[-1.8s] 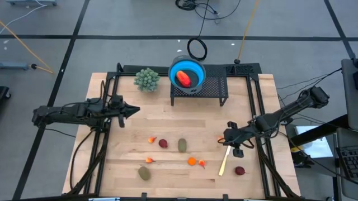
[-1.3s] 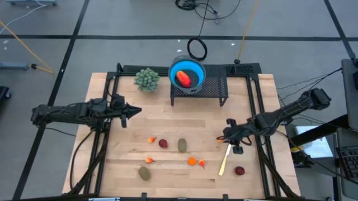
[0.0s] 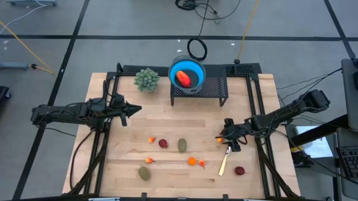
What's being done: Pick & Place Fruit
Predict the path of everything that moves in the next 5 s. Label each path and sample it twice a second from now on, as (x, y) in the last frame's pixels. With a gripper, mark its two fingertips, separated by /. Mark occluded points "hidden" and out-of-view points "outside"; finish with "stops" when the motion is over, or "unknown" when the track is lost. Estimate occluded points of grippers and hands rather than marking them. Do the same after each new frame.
small orange-yellow fruit: (221, 140) (220, 139) (217, 139) (211, 131) (204, 123) (198, 114) (198, 113) (198, 112) (199, 111) stops
robot's left gripper: (142, 108)/(142, 108) (142, 108)/(142, 108) (142, 106)/(142, 107) (148, 103)/(148, 103) (163, 107)/(163, 108) (182, 112)/(182, 113) (189, 111)/(189, 112) (188, 110)/(189, 111) (187, 104)/(191, 110) (194, 103)/(199, 110) (195, 102)/(200, 109)
robot's right gripper: (222, 143)/(220, 135) (220, 142)/(218, 137) (215, 141)/(215, 138) (205, 137)/(204, 134) (201, 127)/(200, 123) (196, 115)/(197, 111) (197, 113)/(197, 109) (197, 113)/(197, 109) (197, 111)/(197, 107) stops

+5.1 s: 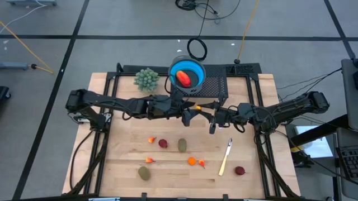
small orange-yellow fruit: (199, 109) (199, 108) (198, 108) (198, 108) (198, 107) (197, 100) (194, 86) (189, 74) (184, 71) (182, 75) (181, 76)
robot's left gripper: (196, 103)/(201, 109) (197, 103)/(202, 108) (199, 105)/(201, 107) (199, 105)/(201, 107) (199, 105)/(201, 107) (198, 99)/(200, 102) (195, 84)/(198, 86) (190, 71)/(193, 74) (184, 70)/(186, 73) (183, 74)/(185, 77) (180, 73)/(182, 76)
robot's right gripper: (197, 110)/(198, 106) (197, 110)/(198, 106) (197, 110)/(198, 105) (197, 110)/(198, 105) (197, 110)/(199, 102) (199, 109)/(201, 102) (204, 115)/(204, 115) (218, 115)/(218, 115) (228, 112)/(228, 112) stops

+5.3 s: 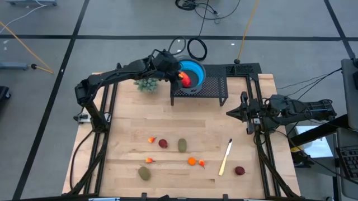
robot's left gripper: (180, 75)/(182, 78) (180, 78)/(182, 81) (179, 77)/(182, 81) (173, 72)/(177, 78) (166, 101)/(168, 104) (168, 121)/(169, 122) (156, 147)/(156, 148) (145, 161)/(145, 161) (140, 173)/(144, 173) (137, 174)/(149, 173) (135, 174)/(148, 172)

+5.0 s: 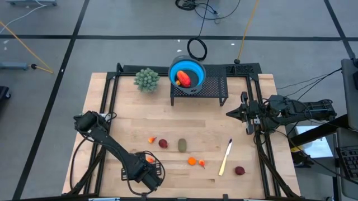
brown kiwi: hidden hidden hidden (142, 175) hidden (161, 143) (177, 135) (183, 131) (186, 111) (187, 84) (184, 74)
robot's left gripper: (135, 174)/(148, 172) (137, 175)/(150, 173) (137, 175)/(148, 173) (136, 176)/(146, 175) (139, 168)/(148, 169) (163, 140)/(168, 148) (180, 131)/(183, 142) (188, 130)/(188, 143) (192, 107)/(191, 116) (192, 82)/(191, 81) (192, 80)/(193, 80)

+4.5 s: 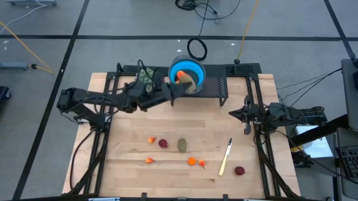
brown kiwi: (187, 84) (184, 74) (181, 64) (181, 57) (188, 61) (191, 63) (190, 64) (189, 65) (189, 69) (192, 75) (192, 76)
robot's left gripper: (192, 82)/(191, 81) (192, 80)/(193, 80) (182, 70)/(188, 72) (182, 52)/(187, 57) (191, 55)/(196, 62) (187, 64)/(191, 71) (188, 61)/(192, 68) (187, 64)/(191, 72) (187, 64)/(191, 72) (185, 62)/(190, 71) (176, 66)/(181, 76)

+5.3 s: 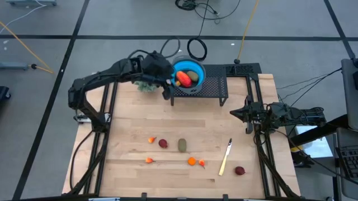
robot's left gripper: (174, 78)/(178, 88) (178, 92)/(180, 95) (176, 115)/(176, 115) (164, 134)/(164, 134) (149, 140)/(149, 140) (149, 137)/(151, 139) (147, 135)/(153, 142) stops

